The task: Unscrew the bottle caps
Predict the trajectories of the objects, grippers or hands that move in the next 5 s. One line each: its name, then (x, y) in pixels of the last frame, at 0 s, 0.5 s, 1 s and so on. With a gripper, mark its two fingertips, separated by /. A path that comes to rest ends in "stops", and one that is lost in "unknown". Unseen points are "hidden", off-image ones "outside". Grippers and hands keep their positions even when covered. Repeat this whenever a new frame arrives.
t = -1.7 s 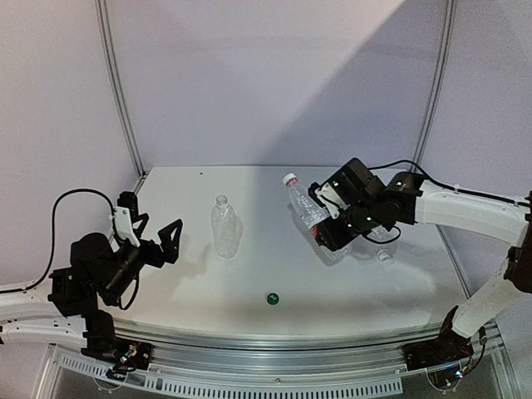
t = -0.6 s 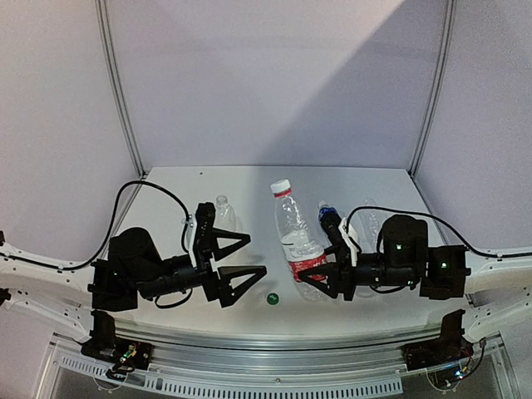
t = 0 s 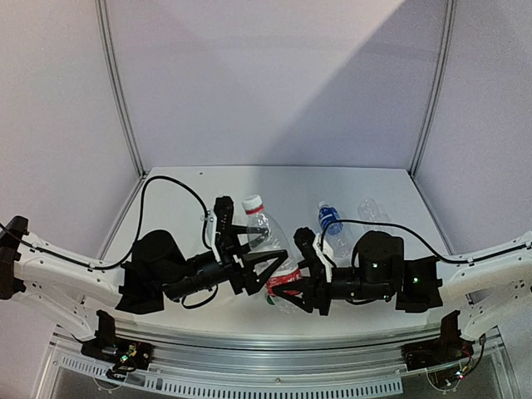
clear bottle with red label: (274, 257) (265, 270) (256, 283) (249, 294) (247, 299) (246, 301) (252, 294) (260, 284) stops
white bottle cap: (252, 203) (256, 221) (261, 239) (261, 253) (260, 259) (260, 260) (268, 253) (279, 243) (282, 242) (283, 242) (292, 253)
robot's left gripper: (270, 233)/(287, 255) (266, 227)/(281, 249) (252, 253)/(264, 281) (256, 271)/(263, 300) (256, 279)/(261, 308) (257, 278)/(262, 307) (252, 268)/(262, 308) (261, 277)/(269, 311) (256, 276)/(262, 309) (259, 282)/(264, 311) (256, 279)/(262, 301)
robot's right gripper: (273, 289)/(280, 274) (266, 295)/(276, 269) (299, 245)/(310, 215) (270, 251)/(289, 232) (258, 255)/(272, 240) (251, 268)/(262, 254) (253, 262)/(261, 252) (270, 249)/(278, 239) (275, 244)/(283, 234) (274, 248)/(281, 238) (296, 248)/(313, 226)

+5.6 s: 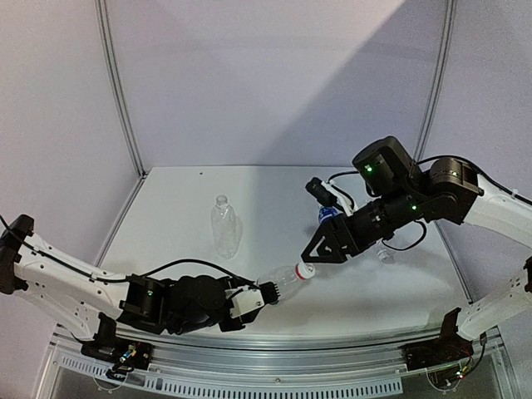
clear bottle with red label: (262, 291) (262, 291) (262, 292) (263, 294) (259, 307) (259, 302) (263, 296) stops
white bottle cap: (306, 270) (306, 271) (306, 271) (309, 274) (304, 296) (306, 290) (308, 282) stops
robot's left gripper: (257, 285)/(263, 304) (256, 283)/(262, 302) (256, 284)/(262, 301) (257, 285)/(262, 302) (256, 296)/(259, 311) (256, 296)/(259, 309) (258, 290)/(262, 301) (255, 286)/(259, 296) (255, 286)/(258, 294) stops
robot's right gripper: (303, 259)/(318, 253) (301, 267)/(313, 263) (299, 270)/(308, 268) (302, 275)/(310, 270) (302, 306)/(300, 289) (307, 297)/(298, 277) (317, 276)/(325, 246) (320, 268)/(334, 266) (299, 272)/(313, 274) (299, 275)/(311, 277) (300, 277)/(311, 279)

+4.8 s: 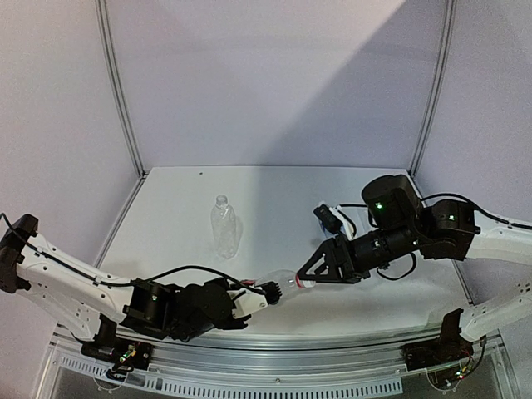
clear bottle with red label: (261, 293) (261, 293) (259, 291) (222, 250) (186, 218) (181, 217) (183, 219) (206, 233) (232, 247) stops
white bottle cap: (307, 279) (307, 279) hidden hidden hidden hidden hidden (293, 313) stops
robot's left gripper: (255, 285)/(257, 292) (255, 286)/(258, 291) (257, 287)/(258, 292) (224, 244)/(227, 248) (187, 228)/(190, 230) (186, 227)/(189, 229) (189, 228)/(192, 230) (208, 242)/(210, 244) (230, 258)/(233, 261) stops
robot's right gripper: (299, 276)/(311, 279) (303, 280)/(311, 279) (325, 266)/(332, 256) (331, 287)/(337, 276) (300, 309)/(305, 299) (291, 314)/(296, 305) (288, 317)/(297, 301) (285, 275)/(297, 256) (273, 221)/(291, 201) (238, 228)/(258, 216) (234, 214)/(245, 209)

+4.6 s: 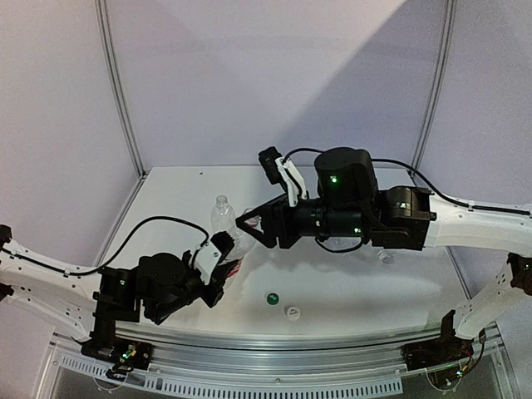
clear bottle with red label: (237, 249) (236, 248) (235, 250) (263, 237) (269, 217) (254, 211) stops
robot's left gripper: (232, 257)/(236, 262) (230, 257)/(236, 263) (227, 254)/(239, 266) (213, 235)/(238, 260) (200, 229)/(226, 254) stops
robot's right gripper: (238, 221)/(253, 213) (233, 215)/(245, 209) (233, 220)/(244, 215) (263, 202)/(274, 195) (263, 173)/(273, 168) (246, 180)/(255, 176) (246, 176)/(256, 172) (243, 180)/(257, 174) (240, 185)/(256, 179) (239, 190)/(257, 184) (240, 181)/(259, 175)

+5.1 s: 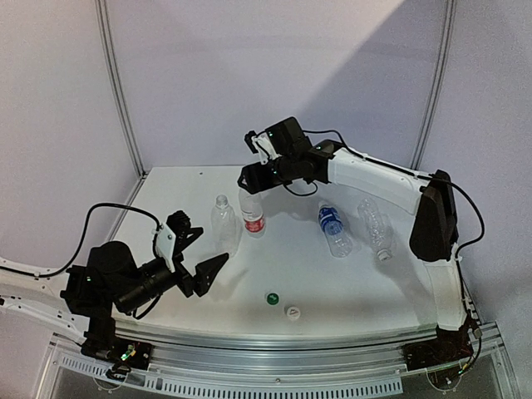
clear bottle with red label: (251, 210) (251, 210) (251, 221) (252, 253) (248, 254) (244, 248) stops
clear bottle with blue label: (334, 230) (334, 230) (334, 230) (334, 230) (333, 231) (333, 232) (332, 235) (338, 240) (301, 245) (281, 244) (277, 243)
robot's left gripper: (203, 231)/(228, 256) (203, 232)/(229, 257) (206, 233)/(231, 259) (210, 237)/(235, 264) (212, 239)/(237, 265) (213, 240)/(237, 267) (213, 239)/(237, 266) (212, 239)/(237, 266) (216, 234)/(245, 255) (248, 237)/(274, 250) (262, 239)/(277, 250)
robot's right gripper: (240, 183)/(259, 177) (239, 183)/(259, 176) (262, 192)/(282, 183) (288, 210)/(309, 199) (303, 213)/(324, 204) (318, 230)/(339, 222) (327, 244)/(345, 237) (336, 250)/(350, 245) (295, 264)/(308, 253) (271, 272)/(285, 256) (269, 277)/(285, 258)

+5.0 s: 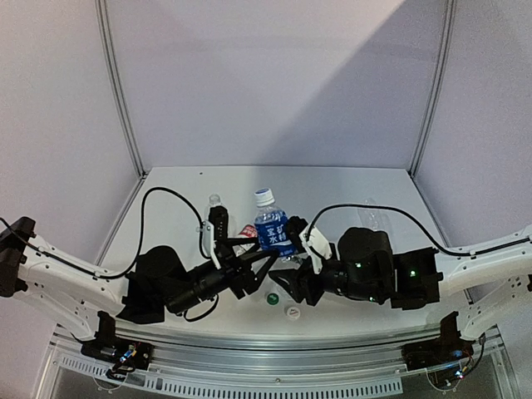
clear bottle with blue label: (277, 243) (278, 246) (263, 257) (250, 262) (246, 276) (248, 297) (250, 318) (249, 319) (249, 324) (268, 300) (271, 299)
robot's left gripper: (261, 239)/(277, 250) (259, 231)/(283, 249) (264, 232)/(287, 246) (252, 231)/(271, 250) (267, 281)/(272, 311) (273, 303)/(269, 335) (273, 305)/(268, 337) (272, 306)/(268, 338) (272, 304)/(268, 338) (265, 284)/(267, 323) (268, 292)/(269, 329)
robot's right gripper: (269, 276)/(285, 257) (267, 279)/(282, 260) (259, 287)/(273, 268) (265, 301)/(286, 263) (307, 238)/(326, 204) (273, 286)/(286, 255) (267, 306)/(271, 271) (257, 306)/(260, 278) (254, 301)/(255, 286) (280, 277)/(282, 263) (283, 278)/(284, 264)

